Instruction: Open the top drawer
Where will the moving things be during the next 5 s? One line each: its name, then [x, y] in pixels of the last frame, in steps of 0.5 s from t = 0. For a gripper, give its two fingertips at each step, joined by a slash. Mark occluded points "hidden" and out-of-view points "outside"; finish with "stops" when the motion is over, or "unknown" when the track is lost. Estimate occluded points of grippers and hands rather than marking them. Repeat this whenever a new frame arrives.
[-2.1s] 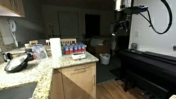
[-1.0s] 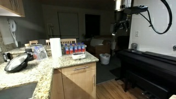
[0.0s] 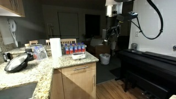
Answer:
gripper: [115, 41]/[107, 45] [106, 57]/[100, 62] [103, 59]/[97, 65] [100, 50]/[94, 56] [94, 56]/[89, 62] [91, 63]/[88, 70] [90, 64]/[89, 72] [90, 64]/[88, 72] [86, 67]/[85, 76] [85, 71]/[86, 81] [85, 73]/[86, 82]

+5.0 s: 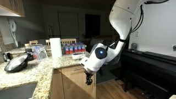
gripper: [85, 73]/[86, 82] [85, 73]/[86, 82] [84, 72]/[85, 82] [82, 72]/[83, 82] [81, 73]/[81, 83] [82, 72]/[83, 81] [79, 74]/[80, 83] [81, 72]/[82, 80] [81, 70]/[82, 77] [80, 70]/[80, 77] [79, 68]/[79, 74]

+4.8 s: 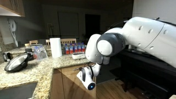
gripper: [79, 69]/[79, 76] [78, 66]/[78, 73] [78, 67]/[78, 71] [78, 68]/[78, 69] [78, 67]/[78, 69] [78, 68]/[77, 73] [77, 68]/[76, 74] [78, 67]/[77, 73] [79, 66]/[78, 72] [79, 66]/[78, 72] [78, 67]/[78, 70]

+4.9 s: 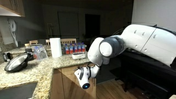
wooden drawer with metal handle: [79, 69] [79, 69] [79, 69] [79, 69] [79, 70] [80, 71] [81, 73] [81, 74] [82, 75] [82, 76] [83, 78]
gripper: [78, 67]/[78, 70] [78, 67]/[78, 68] [78, 67]/[78, 68] [78, 67]/[78, 68] [78, 68]/[78, 69] [79, 70]/[79, 71] [81, 73]/[81, 74] [82, 75]/[82, 76] [83, 77]/[83, 79] [84, 79]/[84, 81] [85, 82]/[85, 84]

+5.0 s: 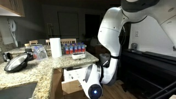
gripper: [85, 82]/[85, 84] [87, 85]/[87, 86] [87, 85]/[87, 87] [81, 75]/[80, 82] [80, 64]/[77, 75] [82, 61]/[77, 71] [78, 61]/[71, 68] [77, 60]/[69, 65] [84, 55]/[75, 59] [89, 54]/[80, 59] [99, 52]/[90, 55]

